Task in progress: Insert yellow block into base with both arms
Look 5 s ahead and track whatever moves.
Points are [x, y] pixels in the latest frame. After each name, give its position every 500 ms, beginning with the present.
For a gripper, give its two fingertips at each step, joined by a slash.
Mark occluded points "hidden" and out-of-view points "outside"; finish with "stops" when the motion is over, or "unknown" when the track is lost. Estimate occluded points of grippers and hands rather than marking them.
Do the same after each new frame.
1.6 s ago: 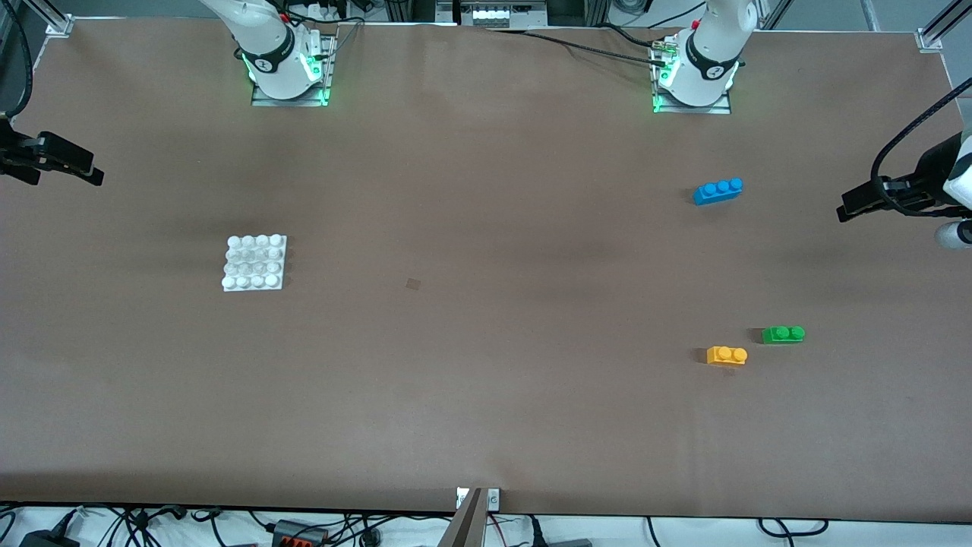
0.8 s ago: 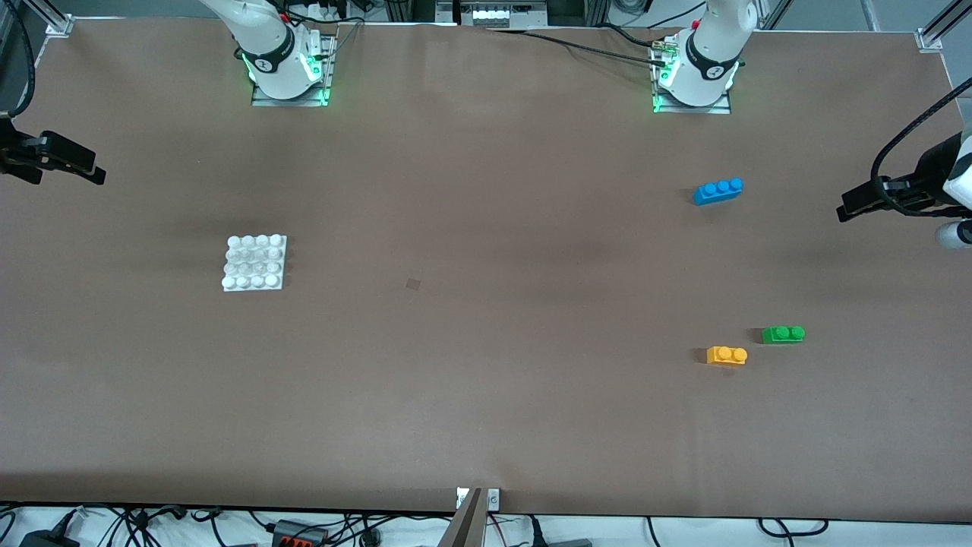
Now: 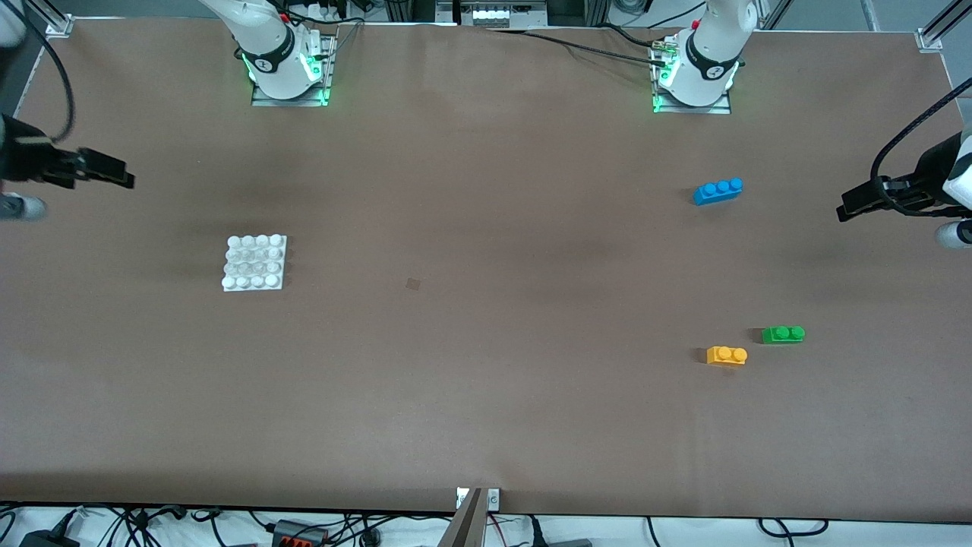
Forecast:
white studded base: [255, 263] [255, 263] [255, 263] [255, 263] [255, 263] [254, 263] [256, 263] [281, 261] [346, 255] [413, 254] [458, 254]
robot's left gripper: [839, 217]/[899, 211] [838, 216]/[898, 210] [830, 239]/[887, 233] [777, 316]/[823, 312] [733, 343]/[776, 342] [728, 350]/[774, 354] [718, 356]/[762, 361] [712, 359]/[755, 366] [707, 356]/[749, 363] stops
robot's right gripper: [79, 185]/[132, 184] [142, 245]/[188, 245] [180, 263]/[221, 264] [199, 269]/[238, 269] [210, 269]/[247, 266] [216, 269]/[247, 266] [220, 269]/[246, 266] [247, 268]/[272, 264] [316, 261]/[337, 259] [382, 261]/[402, 260] [431, 266]/[451, 265]

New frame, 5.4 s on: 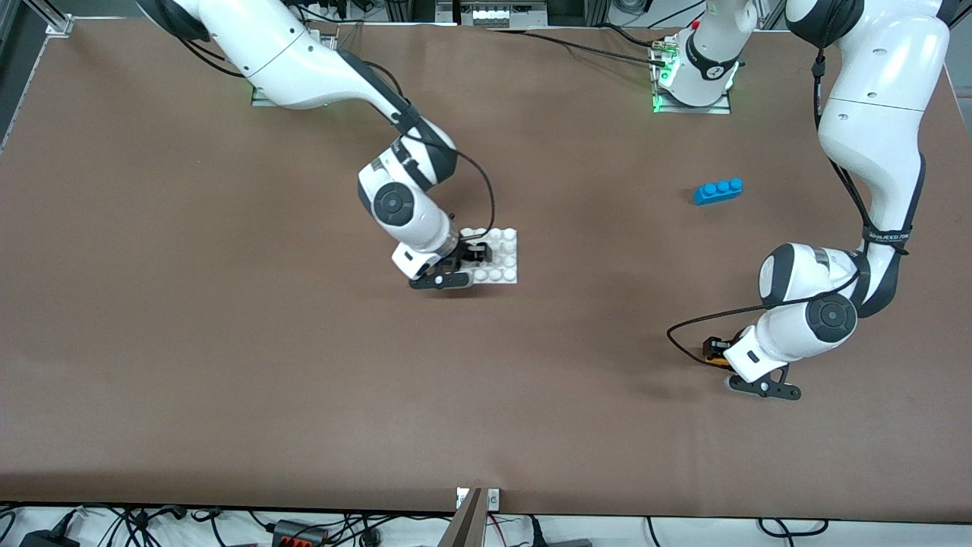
yellow block: [723, 356] [711, 351] [684, 338] [623, 309] [566, 283] hidden hidden hidden hidden hidden hidden
robot's left gripper: [709, 356]/[740, 361] [702, 353]/[732, 359] [671, 339]/[702, 344] [617, 316]/[647, 315] [533, 270]/[562, 263] [497, 252]/[525, 245] [496, 252]/[523, 243] [492, 248]/[519, 239] stops
robot's right gripper: [459, 265]/[479, 263] [473, 261]/[493, 259] [468, 263]/[491, 261] [370, 256]/[415, 255] [193, 238]/[244, 233] [72, 189]/[135, 188] [54, 189]/[114, 191] [55, 174]/[116, 176] stops

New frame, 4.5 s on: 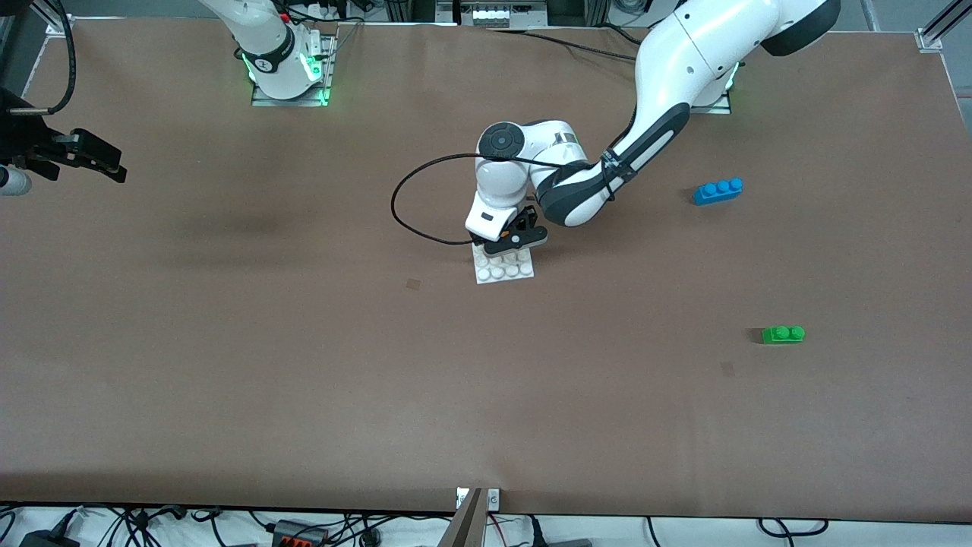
robot's left gripper: [489, 245]/[515, 237] [489, 247]/[516, 239] [488, 244]/[515, 237] [488, 241]/[515, 235] [488, 246]/[526, 235] [535, 294]/[577, 285] [625, 339]/[669, 349] [729, 322]/[781, 334] [778, 250]/[837, 254] [776, 206]/[838, 207] [770, 200]/[829, 206]

